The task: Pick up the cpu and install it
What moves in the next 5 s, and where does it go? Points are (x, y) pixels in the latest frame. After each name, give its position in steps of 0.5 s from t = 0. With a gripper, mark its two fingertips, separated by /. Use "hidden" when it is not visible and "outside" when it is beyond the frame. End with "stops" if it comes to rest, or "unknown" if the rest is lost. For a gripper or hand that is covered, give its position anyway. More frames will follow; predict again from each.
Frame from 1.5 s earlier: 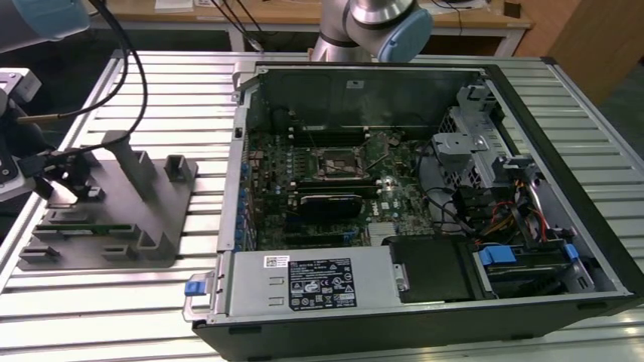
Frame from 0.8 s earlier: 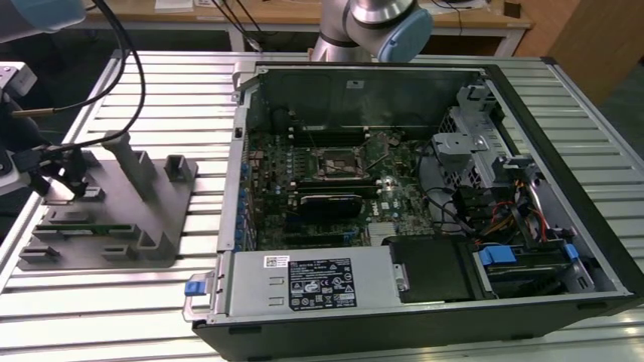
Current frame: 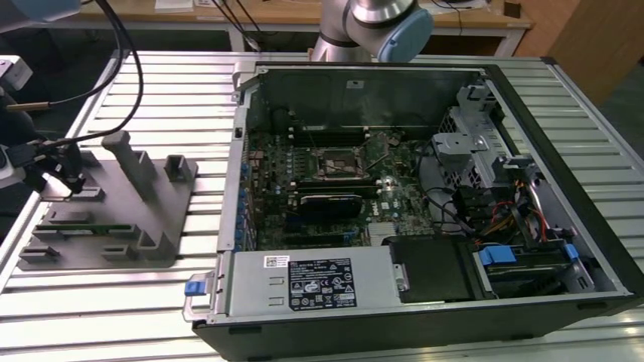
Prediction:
silver square CPU: (55, 188) (53, 186) (51, 184) (49, 181) (47, 179) (44, 177) (42, 176) (40, 174) (38, 172) (37, 169) (35, 167)
gripper: (78, 187)/(48, 187) (76, 185)/(46, 185) (74, 182)/(43, 182) (72, 180)/(41, 180) (70, 177)/(39, 177) (68, 175)/(37, 175) (66, 173)/(35, 173) (65, 171)/(33, 171) (63, 169)/(32, 169) (62, 167)/(30, 167) (61, 164)/(28, 164)

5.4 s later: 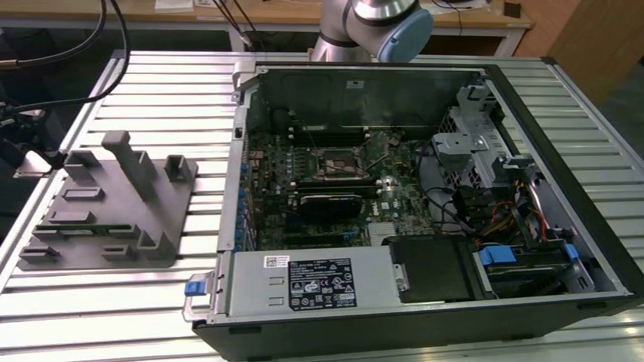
silver square CPU: (33, 165) (32, 163) (29, 161) (27, 158) (25, 155) (22, 152) (20, 149) (17, 146) (14, 144) (11, 141) (9, 137)
gripper: (59, 163)/(27, 163) (58, 161)/(25, 161) (56, 158)/(23, 158) (54, 155)/(20, 155) (52, 153)/(18, 153) (50, 150)/(16, 150) (47, 147)/(13, 147) (45, 144)/(10, 144) (42, 141)/(8, 141) (40, 139)/(5, 139) (38, 136)/(3, 136)

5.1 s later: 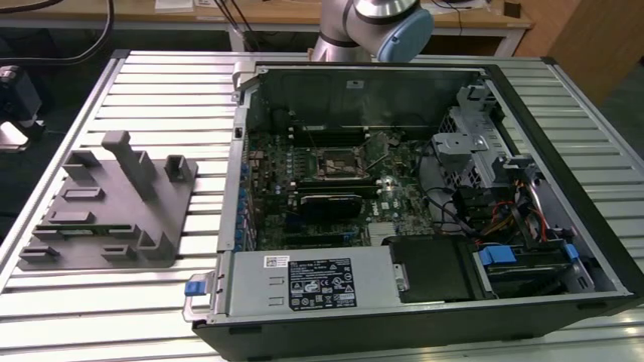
silver square CPU: (9, 137) (6, 133) (4, 129) (2, 125) (0, 122) hidden hidden hidden hidden hidden hidden
gripper: (37, 135)/(2, 135) (35, 132)/outside (32, 128)/outside (28, 124)/outside (25, 120)/outside (22, 117)/outside (20, 113)/outside (17, 110)/outside (13, 105)/outside (9, 101)/outside (6, 97)/outside

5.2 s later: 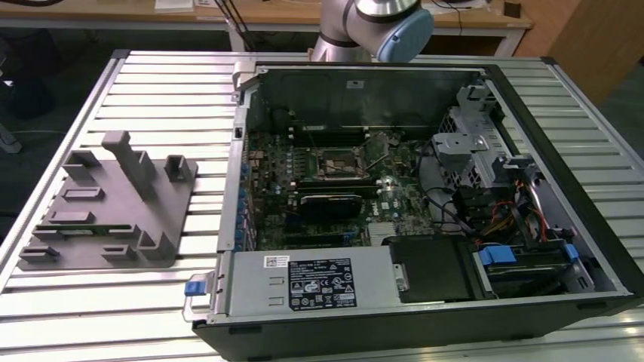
gripper: (5, 97)/outside (5, 96)/outside (7, 96)/outside (10, 96)/outside (13, 96)/outside (16, 96)/outside (20, 96)/outside (24, 96)/outside (28, 96)/outside (32, 96)/outside (36, 96)/outside

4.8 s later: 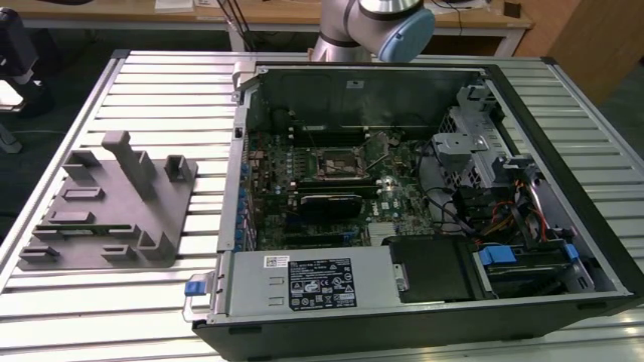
silver square CPU: (5, 97) (9, 97) (12, 97) (16, 97) (19, 97) (23, 97) (26, 97) (31, 97) (35, 97) (41, 97) (47, 97)
gripper: (34, 96)/outside (38, 96)/outside (42, 96)/(3, 96) (46, 96)/(7, 96) (50, 96)/(10, 96) (54, 96)/(14, 96) (57, 96)/(18, 96) (61, 96)/(22, 96) (65, 96)/(26, 96) (70, 96)/(31, 96) (77, 96)/(38, 95)

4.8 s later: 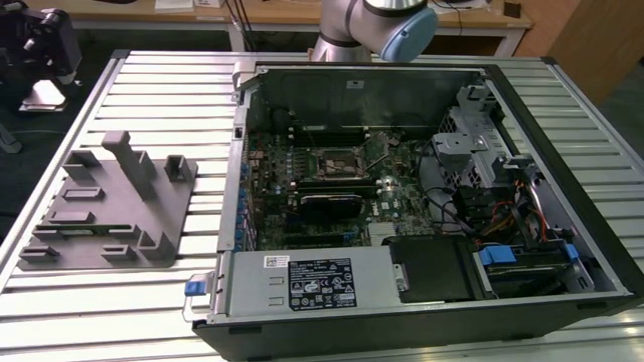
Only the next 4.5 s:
silver square CPU: (44, 97) (52, 97) (59, 97) (67, 96) (75, 96) (82, 96) (92, 96) (101, 95) (110, 95) (119, 95)
gripper: (74, 96)/(35, 95) (81, 96)/(42, 95) (88, 96)/(49, 95) (96, 96)/(57, 95) (103, 96)/(64, 95) (110, 96)/(72, 95) (119, 96)/(80, 95) (128, 96)/(89, 95) (135, 96)/(97, 95) (144, 96)/(105, 95)

